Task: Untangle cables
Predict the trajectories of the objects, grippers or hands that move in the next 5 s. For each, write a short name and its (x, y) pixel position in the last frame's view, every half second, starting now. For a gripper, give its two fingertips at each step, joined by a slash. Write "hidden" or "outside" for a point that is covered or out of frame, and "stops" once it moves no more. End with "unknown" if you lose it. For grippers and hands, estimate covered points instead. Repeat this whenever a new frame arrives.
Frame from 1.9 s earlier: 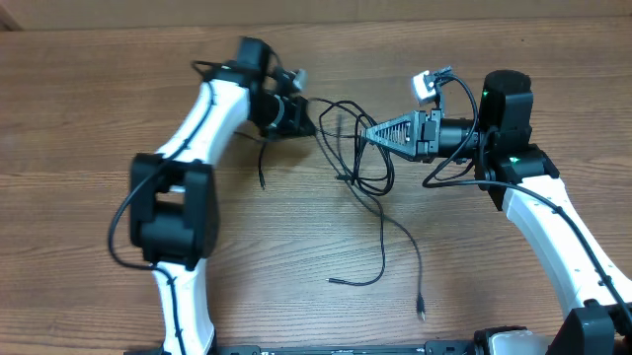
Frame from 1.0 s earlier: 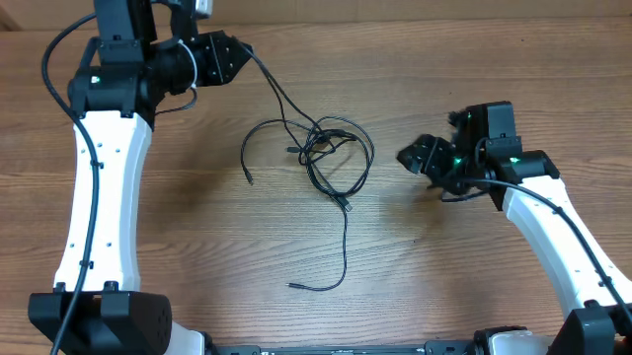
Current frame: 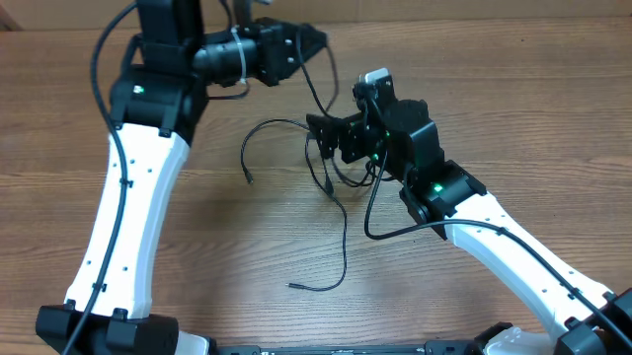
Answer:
black cable with silver plug: (326, 123) (348, 108) (395, 98) (428, 126) (488, 100) (535, 105) (579, 118) (602, 144) (601, 151) (585, 192) (561, 229)
thin black USB cable: (338, 197) (338, 195) (350, 202) (358, 205) stops
black USB cable: (318, 151) (324, 150) (342, 159) (348, 163) stops
robot's left gripper: (325, 40)/(325, 40) (348, 55)/(353, 58) (324, 85)/(354, 86) (355, 138)/(390, 145) (350, 163)/(387, 162) (348, 180)/(382, 178) (341, 179)/(382, 177) stops
robot's right gripper: (312, 117)/(356, 100) (341, 100)/(341, 100) (395, 78)/(395, 78) (403, 82)/(403, 82) (494, 59)/(494, 59) (536, 28)/(536, 28) outside (627, 31)/(627, 31) (604, 43)/(604, 43) (576, 109)/(576, 109) (535, 168)/(535, 168)

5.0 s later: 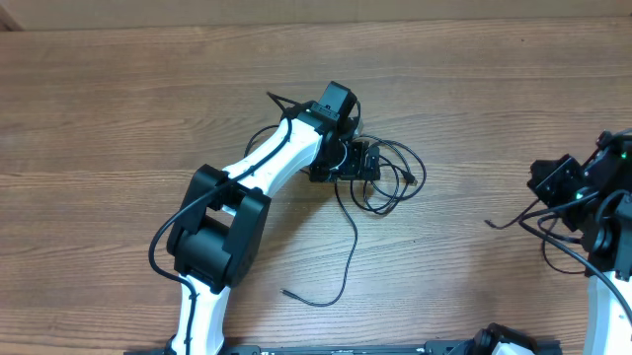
black cable with silver plug: (561, 229) (565, 227) (580, 231) (596, 235) (604, 231) (606, 222) (608, 215) stops
robot's left gripper: (339, 178)/(379, 176) (339, 178)/(379, 176) (339, 178)/(379, 176) (339, 178)/(379, 176) (339, 178)/(379, 176) (339, 178)/(379, 176) (339, 178)/(379, 176) (333, 174)/(374, 175) (324, 169)/(366, 171) (311, 129)/(353, 125) (269, 114)/(305, 105)
robot's right gripper: (535, 168)/(535, 168) (538, 164)/(538, 164) (534, 162)/(534, 162) outside outside (624, 169)/outside outside (593, 159)/(605, 207) (536, 158)/(557, 194) (505, 159)/(531, 190) (492, 158)/(520, 184)

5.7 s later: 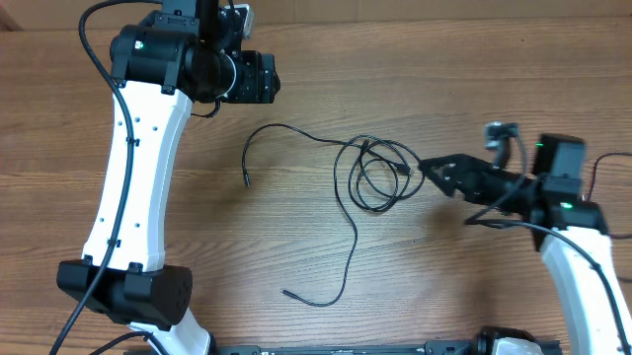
thin black USB cable: (359, 205) (359, 205) (359, 205) (359, 204) (361, 201) (361, 193) (366, 180) (404, 193) (485, 197) (512, 193) (508, 177)
black USB cable: (350, 163) (350, 163) (349, 163) (350, 162) (355, 163) (374, 137) (412, 88) (481, 72) (538, 86) (512, 71) (484, 64)
robot's left gripper: (239, 87)/(278, 85) (237, 86)/(279, 84) (248, 89)/(298, 87) (269, 97)/(310, 97) (297, 100)/(337, 100) (327, 132)/(364, 135) (352, 130)/(394, 142) (329, 129)/(374, 141) (309, 137)/(355, 146) stops
robot's right gripper: (420, 165)/(440, 170) (388, 174)/(407, 180) (387, 180)/(395, 183) (381, 170)/(381, 170) (400, 146)/(400, 146) (418, 79)/(418, 79) (457, 9)/(458, 9) outside outside outside outside

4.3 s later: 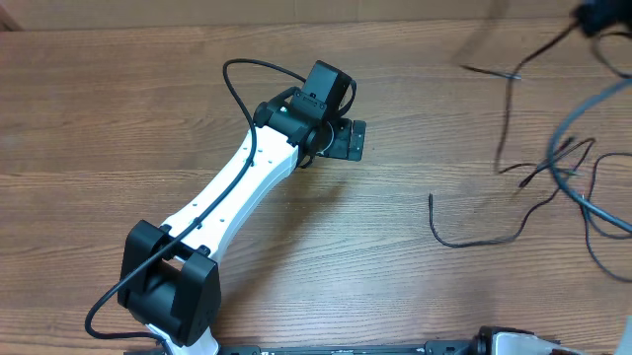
thin black USB cable: (513, 199) (509, 184) (508, 177) (506, 177) (505, 177) (505, 177) (505, 177) (505, 177) (505, 177) (501, 176) (497, 173)
black USB cable: (523, 74) (495, 67) (540, 61) (489, 65) (406, 99) (383, 121) (370, 125) stops
robot's right gripper: outside outside outside outside (445, 12)/(448, 12) (439, 55)/(487, 65) (526, 117)/(569, 152) (514, 154)/(532, 195) (522, 163)/(537, 204) (511, 157)/(521, 199) (508, 146)/(518, 188)

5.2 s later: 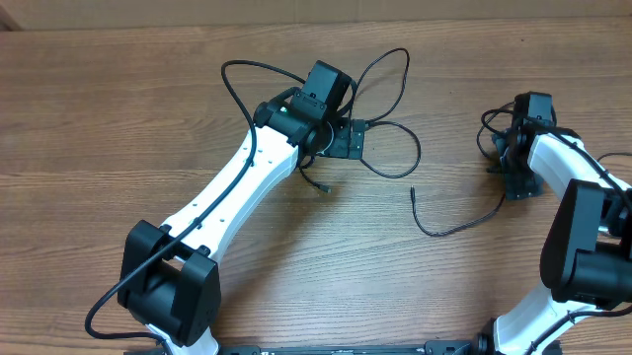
thin black USB cable: (496, 172) (496, 172) (491, 175) (483, 181) (479, 173) (475, 160) (510, 126) (603, 58) (615, 62) (606, 84) (604, 87)
robot's right gripper: (507, 152)/(517, 191) (508, 157)/(517, 192) (507, 179)/(517, 194) (506, 199)/(506, 200) (501, 199)/(501, 199) (498, 185)/(498, 185) (531, 140)/(531, 140) outside (622, 52)/(622, 52) (622, 16)/(622, 16) outside

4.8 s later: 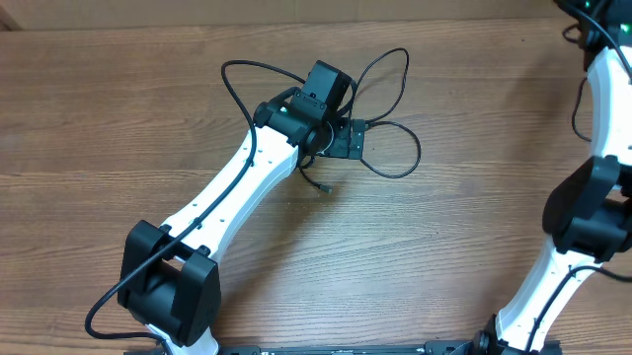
black USB cable: (367, 126) (367, 126) (367, 126) (367, 126) (367, 126) (367, 126) (367, 126) (369, 128) (395, 122) (464, 98) (514, 84)
robot's left gripper: (308, 138)/(356, 141) (308, 138)/(356, 141) (308, 138)/(356, 141) (308, 138)/(356, 141) (305, 127)/(353, 130) (210, 110)/(255, 92) (175, 117)/(214, 92) stops
robot's right gripper: outside (607, 21)/(623, 34) (584, 83)/(592, 90) (463, 75)/(495, 96) (446, 76)/(484, 103) (368, 88)/(408, 110) (335, 113)/(367, 139) (354, 113)/(371, 130) (376, 115)/(376, 115) (470, 78)/(470, 78) (519, 55)/(531, 61)

